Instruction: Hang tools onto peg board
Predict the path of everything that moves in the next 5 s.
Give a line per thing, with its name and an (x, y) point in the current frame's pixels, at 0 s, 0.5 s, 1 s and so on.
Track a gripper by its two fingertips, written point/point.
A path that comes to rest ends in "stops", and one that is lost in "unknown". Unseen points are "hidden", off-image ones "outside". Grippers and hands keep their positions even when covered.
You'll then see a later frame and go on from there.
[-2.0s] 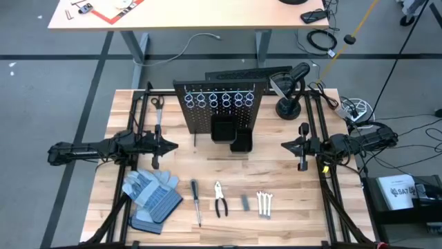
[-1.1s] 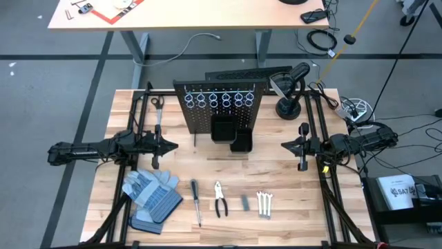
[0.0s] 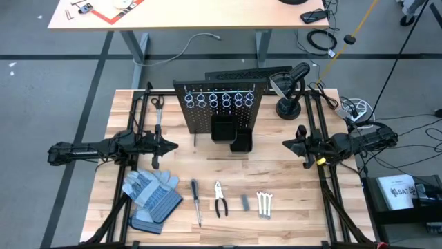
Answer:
robot's right gripper: (282, 143)/(282, 143) (288, 133)/(288, 133) (269, 153)/(269, 153) (260, 183)/(260, 182) (263, 200)/(264, 197) (267, 200)/(270, 194) (271, 202)/(276, 197) (269, 201)/(274, 197) (270, 189)/(275, 184) (268, 180)/(273, 176) (269, 183)/(274, 179)

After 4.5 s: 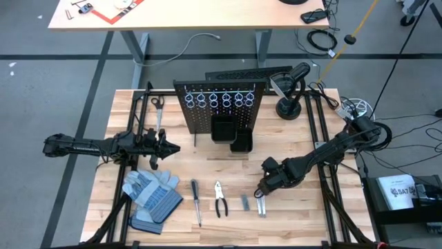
robot's left gripper: (181, 149)/(180, 151) (180, 146)/(179, 148) (170, 145)/(169, 148) (180, 148)/(178, 155) (187, 156)/(188, 161) (189, 155)/(189, 160) stops
robot's right gripper: (267, 180)/(272, 176) (269, 183)/(274, 178) (267, 177)/(271, 171) (263, 175)/(265, 169) (255, 176)/(258, 170) (264, 179)/(270, 175) (265, 173)/(270, 169) (261, 175)/(266, 172) (262, 175)/(262, 175) (261, 174)/(261, 174) (254, 176)/(254, 176)

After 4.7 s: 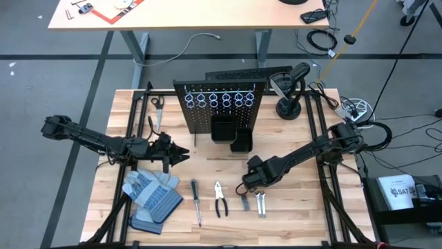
robot's left gripper: (190, 152)/(190, 158) (190, 152)/(190, 158) (190, 152)/(190, 158) (190, 152)/(190, 158) (190, 152)/(190, 158) (190, 152)/(190, 157) (190, 151)/(190, 157) (192, 162)/(191, 169) (200, 170)/(200, 173) (215, 177)/(215, 180) (228, 178)/(228, 182)
robot's right gripper: (259, 175)/(259, 175) (253, 176)/(253, 176) (250, 180)/(252, 177) (255, 184)/(259, 179) (260, 182)/(260, 182) (255, 182)/(255, 182) (249, 184)/(249, 184) stops

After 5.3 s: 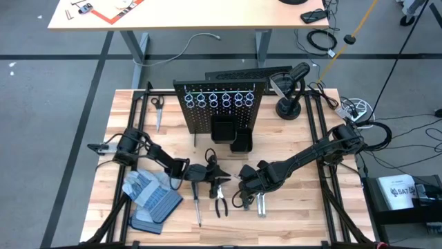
small silver wrench: (244, 181) (244, 181) (244, 181) (244, 181) (244, 181) (244, 181) (244, 182) (241, 185) (235, 178) (224, 167) (214, 153)
robot's left gripper: (231, 177)/(231, 180) (234, 176)/(234, 180) (235, 172)/(234, 181) (238, 175)/(236, 184) (236, 177)/(236, 180) (237, 179)/(237, 180) (237, 182)/(237, 182) (232, 184)/(232, 184) (225, 177)/(225, 177) (212, 165)/(212, 165) (197, 150)/(197, 150)
robot's right gripper: (249, 184)/(249, 184) (249, 184)/(249, 184) (249, 185)/(249, 185) (249, 185)/(249, 185) (249, 185)/(249, 185) (249, 185)/(249, 185) (249, 185)/(249, 185) (243, 183)/(243, 183) (242, 175)/(242, 175) (232, 169)/(232, 169) (231, 155)/(231, 154)

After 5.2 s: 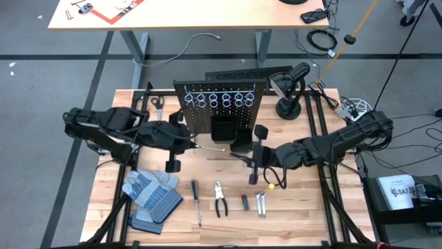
small silver wrench: (210, 148) (220, 152) (225, 155) (224, 156) (223, 156) (221, 148) (228, 132) (242, 108) (245, 92) (247, 90) (249, 87)
robot's left gripper: (196, 145)/(196, 145) (206, 149)/(206, 150) (210, 151)/(210, 151) (211, 152)/(211, 152) (211, 155)/(211, 155) (211, 140)/(210, 147) (186, 110)/(187, 120) (182, 106)/(184, 116) (181, 108)/(183, 118) (178, 109)/(179, 119) (177, 109)/(179, 119)
robot's right gripper: (230, 153)/(231, 150) (227, 154)/(228, 146) (221, 158)/(222, 151) (218, 157)/(218, 152) (217, 156)/(217, 156) (216, 152)/(216, 151) (228, 130)/(228, 129) (242, 103)/(242, 102) (242, 82)/(242, 82) (251, 81)/(251, 81) (245, 81)/(245, 81)

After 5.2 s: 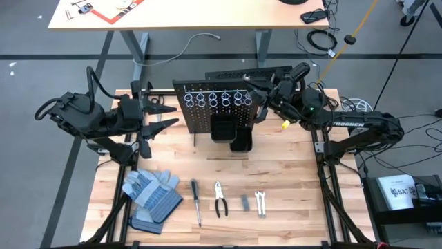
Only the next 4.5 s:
small silver wrench: (250, 86) (246, 89) (248, 91) (254, 93) (254, 95) (252, 96) (252, 97) (251, 97) stops
robot's right gripper: (243, 82)/(244, 82) (241, 85)/(242, 84) (242, 85)/(243, 83) (253, 83)/(254, 80) (248, 89)/(252, 84) (245, 92)/(249, 86) (248, 98)/(252, 93) (245, 99)/(249, 95) (246, 95)/(246, 95) (243, 90)/(243, 90)

